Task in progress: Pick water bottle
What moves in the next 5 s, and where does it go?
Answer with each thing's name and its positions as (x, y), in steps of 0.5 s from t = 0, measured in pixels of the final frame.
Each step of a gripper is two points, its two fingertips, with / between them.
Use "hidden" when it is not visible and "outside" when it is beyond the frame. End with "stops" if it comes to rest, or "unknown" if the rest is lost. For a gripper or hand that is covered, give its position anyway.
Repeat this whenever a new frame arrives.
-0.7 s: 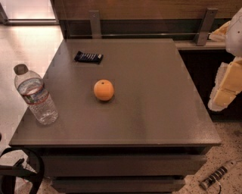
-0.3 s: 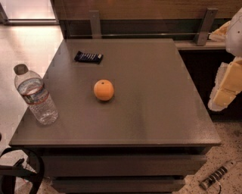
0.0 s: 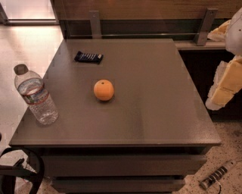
robot gripper: (209, 36)/(210, 106) (195, 43)/(193, 109) (173, 50)/(170, 112) (145, 50)/(144, 114) (128, 49)/(127, 114) (115, 50)/(112, 112) (98, 53)/(90, 110) (85, 56)/(74, 111) (72, 59)/(58, 113) (61, 61)/(45, 116) (48, 64)/(33, 119)

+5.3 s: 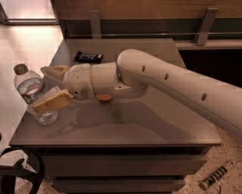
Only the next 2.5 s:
clear plastic water bottle: (36, 95) (35, 95) (34, 95) (33, 96) (31, 89) (29, 81)
robot gripper: (42, 69)/(29, 110) (35, 76)/(26, 101) (32, 78)/(24, 98) (31, 80)/(23, 100) (28, 73)/(21, 94) (26, 66)/(19, 87)

